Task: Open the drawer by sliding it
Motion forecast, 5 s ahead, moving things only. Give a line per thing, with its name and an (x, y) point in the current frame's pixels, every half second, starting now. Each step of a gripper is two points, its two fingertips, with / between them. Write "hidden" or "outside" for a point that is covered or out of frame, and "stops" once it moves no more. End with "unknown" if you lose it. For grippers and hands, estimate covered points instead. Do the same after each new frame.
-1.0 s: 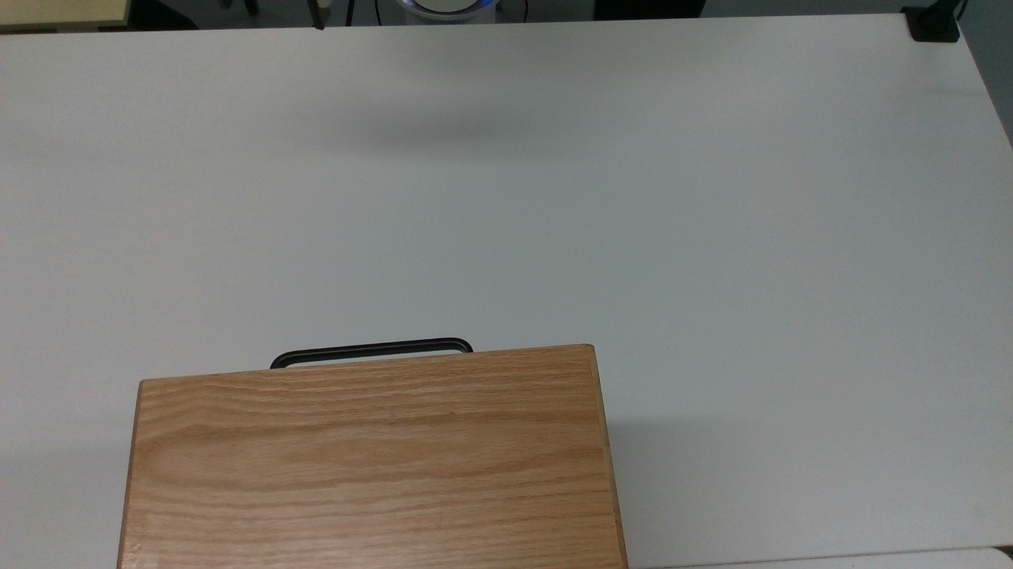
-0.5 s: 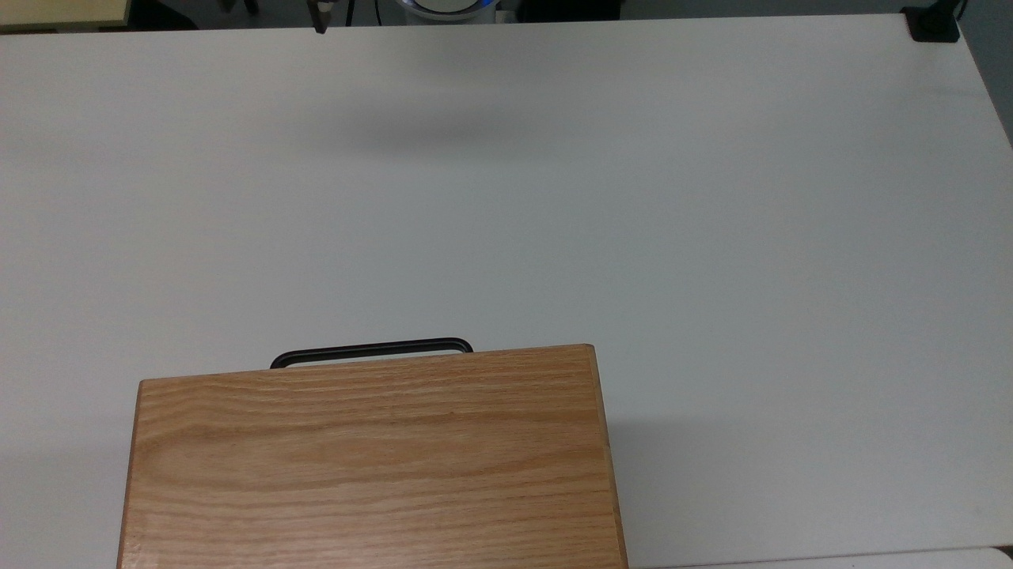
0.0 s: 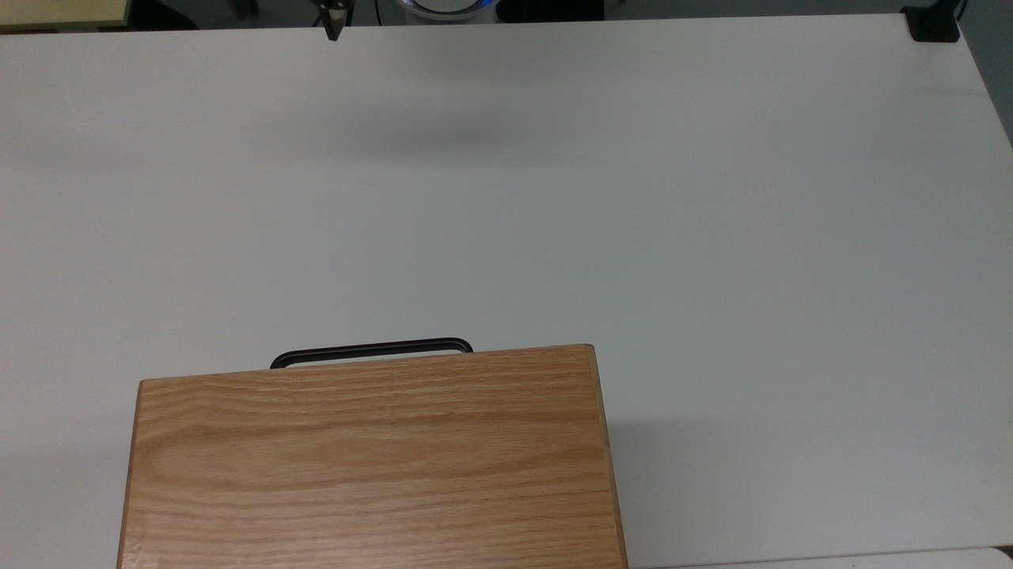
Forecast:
wooden drawer with black handle: (377, 498) (377, 498) (377, 498) (377, 498) (377, 498) (377, 498) (377, 498) (376, 481) (372, 414) (368, 336) (370, 266)
gripper: (249, 11)/(333, 30) (266, 54)/(320, 94) (277, 98)/(300, 147) (330, 190)/(337, 237) (368, 274)/(372, 314) (368, 316)/(369, 352) (353, 353)/(353, 370) (352, 354)/(351, 362) (342, 278)/(342, 285) (341, 207)/(341, 213) (347, 140)/(348, 146)

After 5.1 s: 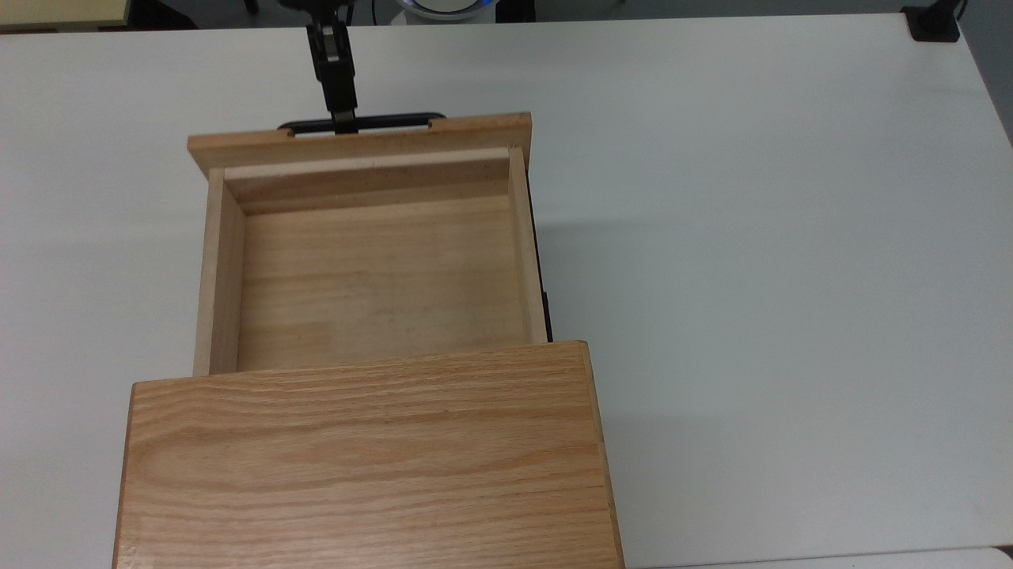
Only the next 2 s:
gripper: (348, 129)/(349, 135) (364, 95)/(373, 113) (347, 16)/(388, 46) outside (280, 13)/(367, 29)

